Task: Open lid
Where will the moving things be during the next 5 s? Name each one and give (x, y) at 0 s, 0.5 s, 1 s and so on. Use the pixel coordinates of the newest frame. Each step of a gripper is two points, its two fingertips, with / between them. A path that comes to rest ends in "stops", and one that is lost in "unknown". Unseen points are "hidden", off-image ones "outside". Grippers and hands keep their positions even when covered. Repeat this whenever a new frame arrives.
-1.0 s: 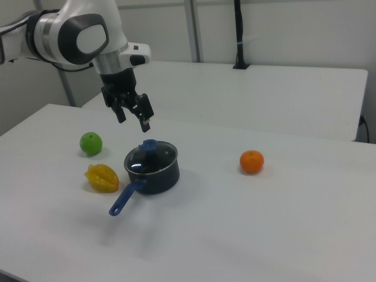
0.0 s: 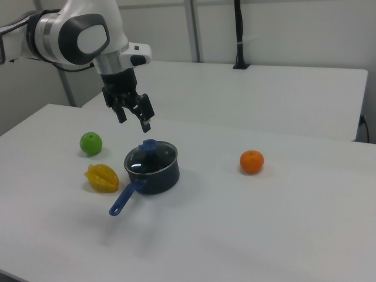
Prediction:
glass lid with blue knob: (150, 157) (150, 157) (150, 157) (150, 157) (150, 157) (150, 157) (151, 157) (151, 156) (156, 149) (170, 141) (209, 169)
gripper: (146, 130)/(124, 122) (147, 130)/(124, 123) (152, 135)/(128, 127) (158, 130)/(135, 123) (164, 140)/(141, 133) (158, 142)/(137, 137) (157, 146)/(137, 141) (156, 150)/(140, 146) (157, 144)/(142, 141) (173, 130)/(158, 126) (219, 148)/(202, 142)

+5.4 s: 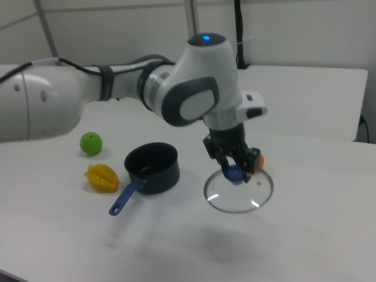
glass lid with blue knob: (239, 190) (236, 203) (234, 210) (234, 213) stops
gripper: (246, 179)/(227, 171) (244, 195)/(226, 188) (240, 204)/(222, 197) (241, 205)/(224, 199) (241, 208)/(223, 201) (240, 207)/(222, 200) (244, 205)/(218, 195) (242, 186)/(215, 176) (180, 143)/(156, 134) (142, 139)/(119, 131) (141, 136)/(120, 127)

